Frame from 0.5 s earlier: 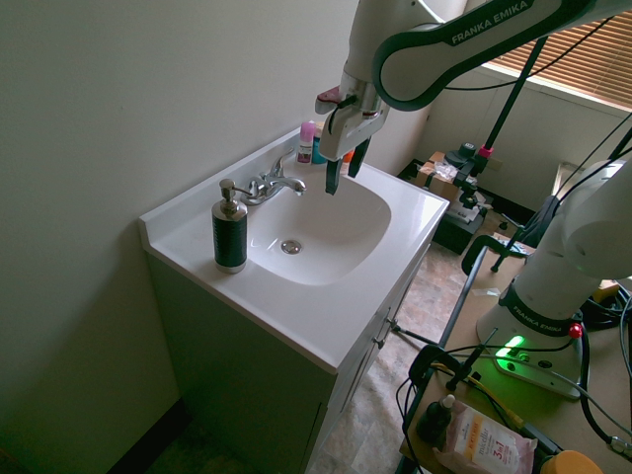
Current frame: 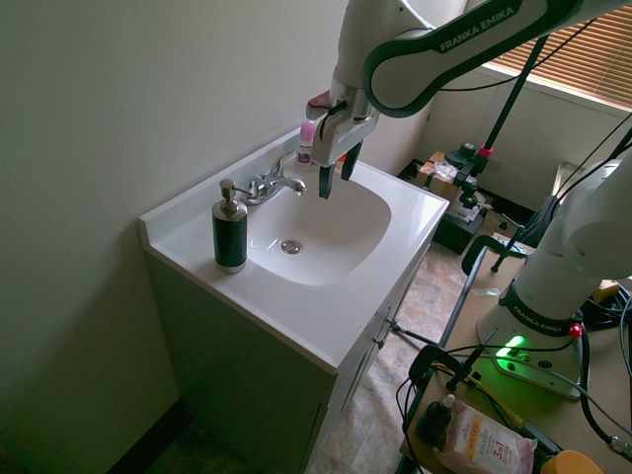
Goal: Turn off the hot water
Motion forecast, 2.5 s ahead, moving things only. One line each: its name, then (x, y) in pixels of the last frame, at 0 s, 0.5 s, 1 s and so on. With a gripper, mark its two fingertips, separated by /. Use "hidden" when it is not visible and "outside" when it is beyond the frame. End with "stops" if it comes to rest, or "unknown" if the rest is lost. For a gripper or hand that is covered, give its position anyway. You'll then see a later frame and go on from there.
robot gripper: (324, 198)/(345, 180) (290, 200)/(312, 183) (256, 203)/(279, 186) (230, 210)/(254, 192) (209, 220)/(235, 201) (281, 211)/(303, 194)

